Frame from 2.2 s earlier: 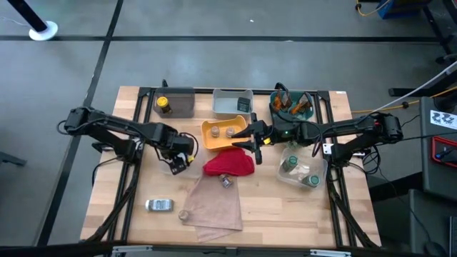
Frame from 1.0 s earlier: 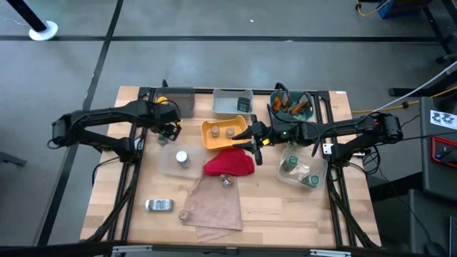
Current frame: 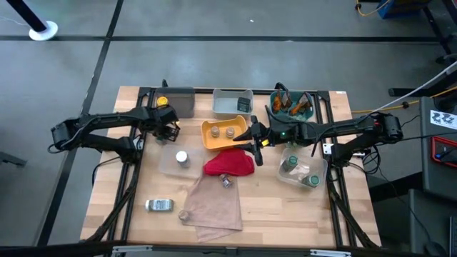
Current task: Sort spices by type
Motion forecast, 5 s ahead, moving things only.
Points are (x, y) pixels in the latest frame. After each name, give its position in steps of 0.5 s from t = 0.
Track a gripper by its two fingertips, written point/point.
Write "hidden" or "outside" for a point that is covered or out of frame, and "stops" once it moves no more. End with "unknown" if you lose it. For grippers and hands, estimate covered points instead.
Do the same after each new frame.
dark green spice tin: (163, 138) (171, 131) (194, 119) (210, 121) (215, 132) (218, 142) (219, 143) (219, 143) (219, 141) (218, 126) (224, 100)
robot's left gripper: (160, 131)/(165, 133) (166, 125)/(169, 127) (189, 112)/(192, 114) (208, 117)/(209, 121) (213, 133)/(214, 137) (214, 140)/(215, 144) (217, 140)/(217, 144) (217, 142)/(217, 146) (217, 138)/(218, 146) (208, 125)/(209, 134) (202, 126)/(204, 135)
robot's right gripper: (233, 147)/(233, 141) (234, 147)/(233, 141) (232, 137)/(233, 131) (232, 118)/(233, 113) (225, 136)/(224, 127) (225, 146)/(222, 137) (223, 152)/(221, 143) (219, 151)/(218, 146) (220, 151)/(219, 145) (222, 131)/(221, 126) (233, 100)/(235, 95)

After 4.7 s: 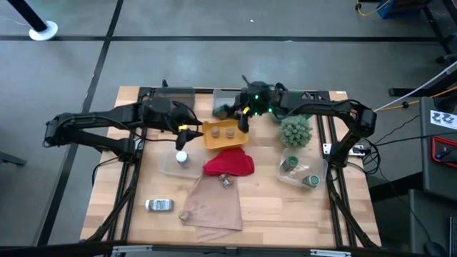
dark green spice tin: (221, 112) (226, 91) (227, 101) (226, 103) (226, 105) (226, 105) (226, 105) (226, 105) hidden (226, 105) (226, 105)
robot's left gripper: (203, 125)/(204, 134) (204, 125)/(206, 134) (207, 128)/(209, 137) (209, 131)/(211, 140) (209, 131)/(211, 140) (207, 131)/(209, 140) (174, 157)/(177, 164) (154, 177)/(156, 185) (145, 191)/(146, 201) (147, 202)/(147, 213) (150, 199)/(151, 210)
robot's right gripper: (226, 118)/(226, 112) (230, 96)/(232, 91) (230, 103)/(231, 98) (228, 108)/(230, 104) (228, 109)/(230, 103) (229, 110)/(232, 102) (229, 103)/(232, 95) (235, 110)/(237, 103) (229, 130)/(231, 122) (227, 144)/(228, 134) (222, 162)/(221, 151)

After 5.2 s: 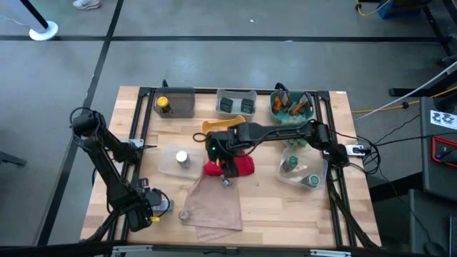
white-capped spice bottle: (159, 205) (160, 204) (159, 203) (166, 196) (179, 186) (185, 181) (187, 180) (190, 181) (192, 183) (192, 180) (187, 171)
robot's left gripper: (150, 200)/(151, 210) (153, 199)/(153, 210) (151, 202)/(151, 210) (158, 198)/(159, 206) (173, 187)/(175, 194) (181, 185)/(183, 193) (182, 183)/(184, 191) (187, 183)/(188, 191) (189, 181)/(190, 190) (191, 179)/(192, 191) (177, 163)/(179, 174)
robot's right gripper: (221, 167)/(220, 156) (222, 176)/(220, 164) (219, 175)/(216, 164) (199, 180)/(196, 169) (191, 182)/(190, 170) (192, 181)/(192, 170) (197, 184)/(197, 170) (201, 186)/(200, 172) (203, 189)/(202, 180) (203, 185)/(203, 177) (201, 177)/(200, 169)

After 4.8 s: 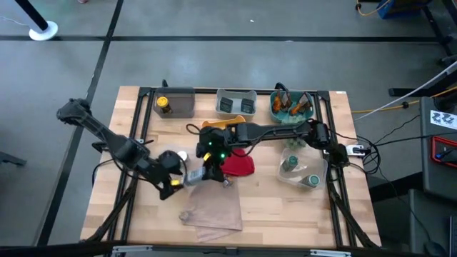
white-capped spice bottle: (193, 176) (179, 164) (170, 149) (167, 145) (166, 145) (161, 150) (155, 156) (155, 159) (162, 157) (169, 160) (171, 162)
robot's left gripper: (184, 175)/(185, 186) (169, 150)/(170, 161) (167, 146)/(166, 158) (169, 143)/(168, 156) (172, 144)/(172, 153) (171, 145)/(171, 154) (159, 156)/(160, 163) (146, 166)/(151, 171) (156, 164)/(163, 167) (161, 164)/(167, 168) (165, 164)/(172, 170)
robot's right gripper: (203, 180)/(202, 172) (190, 167)/(188, 158) (179, 150)/(178, 140) (178, 149)/(177, 139) (176, 148)/(175, 138) (177, 149)/(176, 137) (196, 133)/(196, 122) (201, 124)/(202, 113) (219, 121)/(219, 108) (235, 122)/(235, 109) (238, 128)/(238, 116)

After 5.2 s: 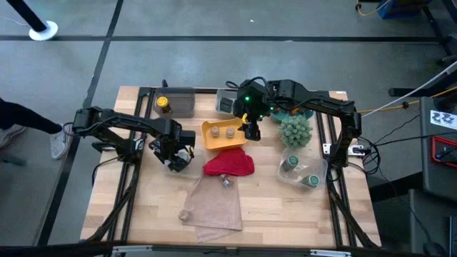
small glass spice jar: (225, 181) (225, 181) (225, 181) (225, 181) (225, 181) (225, 181) (223, 180) (212, 177) (201, 174) (194, 173) (192, 175)
robot's left gripper: (164, 164)/(171, 170) (162, 162)/(168, 168) (170, 151)/(173, 158) (183, 146)/(184, 156) (189, 149)/(189, 159) (189, 153)/(189, 162) (193, 152)/(193, 161) (194, 155)/(191, 165) (195, 165)/(190, 176) stops
robot's right gripper: (239, 130)/(239, 117) (238, 134)/(239, 122) (239, 173)/(240, 161) (227, 180)/(234, 170) (226, 184)/(233, 176) (223, 187)/(231, 179) (224, 185)/(230, 179) (214, 189)/(219, 182) (201, 178)/(205, 168) (193, 178)/(197, 168) (190, 179)/(194, 168)

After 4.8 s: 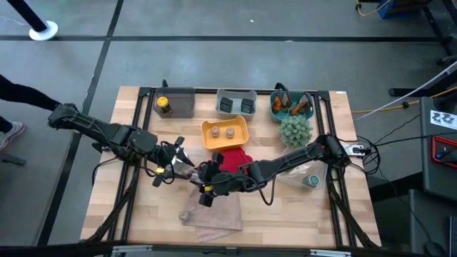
small glass spice jar: (193, 175) (191, 175) (191, 175) (191, 173) (195, 165) (210, 148) hidden hidden hidden hidden (210, 141)
robot's left gripper: (195, 167)/(189, 178) (194, 168)/(188, 180) (193, 169)/(189, 178) (193, 168)/(189, 177) (196, 160)/(195, 168) (216, 139)/(217, 146) (212, 132)/(215, 138) (211, 137)/(214, 143) (210, 135)/(214, 144) (213, 129)/(217, 138) (198, 162)/(200, 174)
robot's right gripper: (191, 180)/(194, 170) (189, 178)/(193, 168) (189, 178)/(193, 168) (188, 180)/(193, 166) (205, 174)/(210, 157) (243, 143)/(247, 127) (267, 126)/(272, 112) (270, 136)/(276, 122) (268, 141)/(274, 127) (268, 142)/(273, 129) (265, 146)/(270, 132)

